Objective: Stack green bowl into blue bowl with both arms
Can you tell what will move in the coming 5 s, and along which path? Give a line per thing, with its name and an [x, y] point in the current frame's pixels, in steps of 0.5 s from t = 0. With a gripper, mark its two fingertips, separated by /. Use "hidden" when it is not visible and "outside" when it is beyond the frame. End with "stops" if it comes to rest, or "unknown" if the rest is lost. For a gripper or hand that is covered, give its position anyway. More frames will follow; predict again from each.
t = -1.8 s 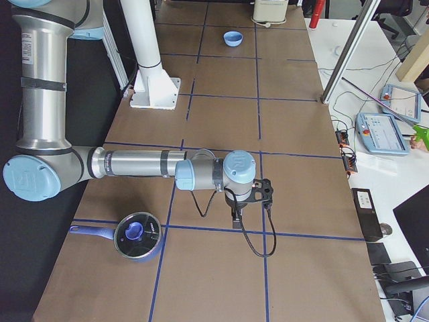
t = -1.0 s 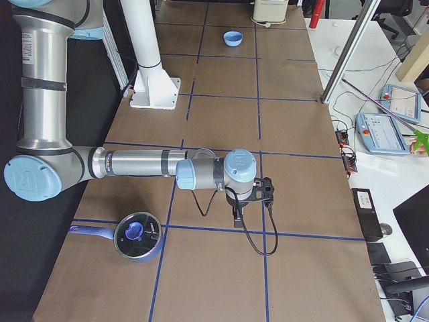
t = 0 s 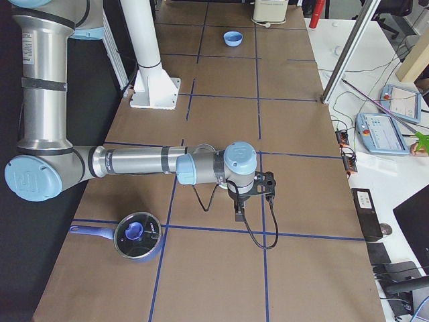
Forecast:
blue bowl: [233, 39] [233, 39] [233, 39] [233, 39] [234, 39] [237, 39] [237, 54] [236, 75] [235, 91] stops
left gripper: outside outside [236, 32]/[235, 29] [233, 37]/[232, 33] [233, 37]/[232, 34] [235, 36]/[234, 34] [234, 50]/[233, 48] [232, 70]/[232, 68] [231, 81]/[230, 79] [230, 68]/[229, 65] [229, 55]/[228, 51]
right gripper: [239, 221]/[239, 215] [240, 220]/[240, 214] [241, 219]/[241, 213] [241, 219]/[241, 213] [241, 220]/[241, 214] [240, 222]/[240, 216] [240, 223]/[240, 217] [240, 223]/[240, 217] [239, 221]/[239, 215] [237, 214]/[237, 208] [234, 207]/[234, 201]

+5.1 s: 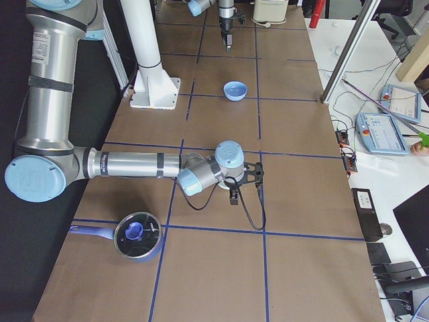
green bowl: [229, 176] [229, 176] [229, 176] [231, 169] [240, 136] [246, 108] [244, 91] [242, 75] [239, 82] [236, 88] [235, 89]
left gripper: [229, 52]/[228, 48] [230, 46]/[229, 42] [230, 45]/[229, 41] [230, 44]/[229, 41] [229, 45]/[229, 41] [230, 43]/[229, 40] [232, 35]/[231, 33] [233, 29]/[233, 26] [235, 25]/[234, 22] [236, 21]/[236, 19] outside
right gripper: [234, 205]/[234, 199] [225, 199]/[225, 193] [222, 196]/[223, 191] [223, 187]/[224, 182] [233, 156]/[233, 152] [239, 128]/[240, 125] [237, 109]/[238, 106] [236, 91]/[237, 88] [237, 93]/[238, 89] [237, 94]/[239, 90] [248, 114]/[249, 109]

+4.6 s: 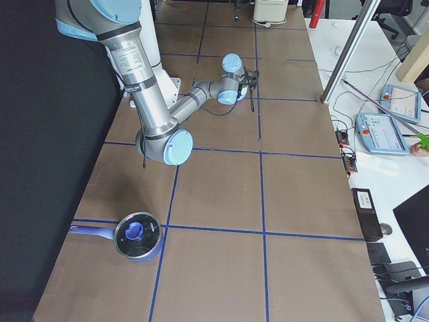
right gripper: [237, 95]/[239, 90] [250, 117]/[251, 112] [262, 139]/[262, 134] [264, 165]/[263, 160] [255, 196]/[254, 190] [247, 227]/[246, 221] [240, 243]/[240, 237] [237, 243]/[237, 237] [233, 243]/[233, 237] stops

